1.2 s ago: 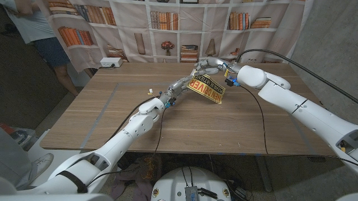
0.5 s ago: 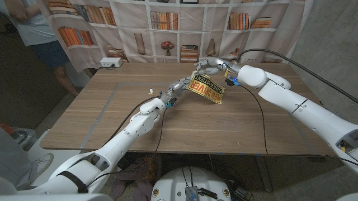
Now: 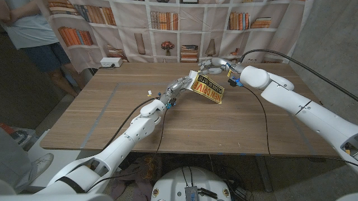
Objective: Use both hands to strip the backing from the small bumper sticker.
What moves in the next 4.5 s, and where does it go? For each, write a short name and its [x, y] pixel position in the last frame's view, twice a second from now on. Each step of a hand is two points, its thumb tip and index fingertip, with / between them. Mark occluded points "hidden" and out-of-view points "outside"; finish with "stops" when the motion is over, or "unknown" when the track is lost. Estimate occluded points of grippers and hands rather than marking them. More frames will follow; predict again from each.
yellow bumper sticker: [208, 88] [209, 88] [205, 86] [204, 84] [205, 82] [206, 81] [208, 80] [209, 79] [210, 80] [211, 81]
white backing paper: [205, 88] [203, 87] [198, 84] [193, 82] [190, 81] [187, 80] [183, 80] [179, 80] [174, 80] [171, 80]
left robot hand: [191, 79]/[191, 77] [189, 79]/[187, 77] [186, 78]/[184, 75] [183, 77]/[181, 75] [180, 76]/[178, 74] [175, 76]/[173, 74] [169, 76]/[168, 74] [164, 76]/[162, 74] [158, 76]/[157, 74] [156, 77]/[154, 74]
right robot hand: [199, 73]/[200, 70] [202, 73]/[204, 70] [205, 72]/[207, 68] [207, 71]/[210, 67] [211, 69]/[213, 66] [215, 67]/[216, 64] [218, 65]/[220, 62] [221, 64]/[223, 60] [223, 62]/[226, 60] [224, 62]/[227, 59]

